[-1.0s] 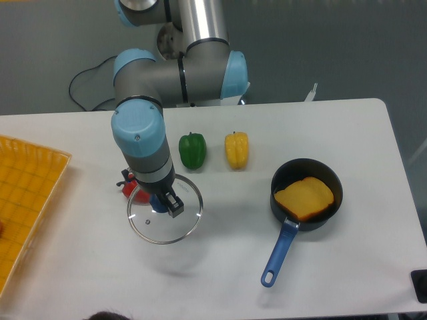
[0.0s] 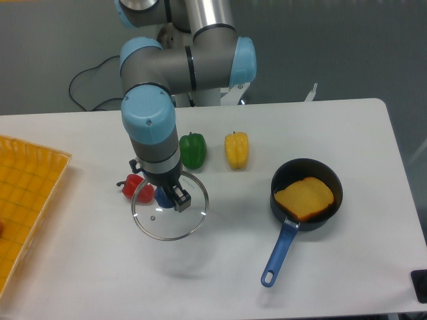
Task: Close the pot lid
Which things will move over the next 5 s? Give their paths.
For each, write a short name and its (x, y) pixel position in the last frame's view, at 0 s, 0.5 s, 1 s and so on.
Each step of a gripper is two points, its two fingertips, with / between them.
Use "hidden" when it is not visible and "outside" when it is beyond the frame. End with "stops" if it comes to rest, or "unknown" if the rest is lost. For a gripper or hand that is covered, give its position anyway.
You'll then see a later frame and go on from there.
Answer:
glass pot lid with blue knob: (169, 205) (182, 199) (208, 195) (240, 193) (265, 190) (288, 187) (299, 187) (305, 189) (309, 190) stops
gripper: (178, 206)/(163, 186) (188, 198)/(173, 178) (215, 195)/(201, 175) (252, 192)/(237, 173) (276, 192)/(259, 173) (303, 186)/(285, 168) (312, 187)/(294, 169) (318, 189)/(301, 171) (323, 190)/(306, 171) stops

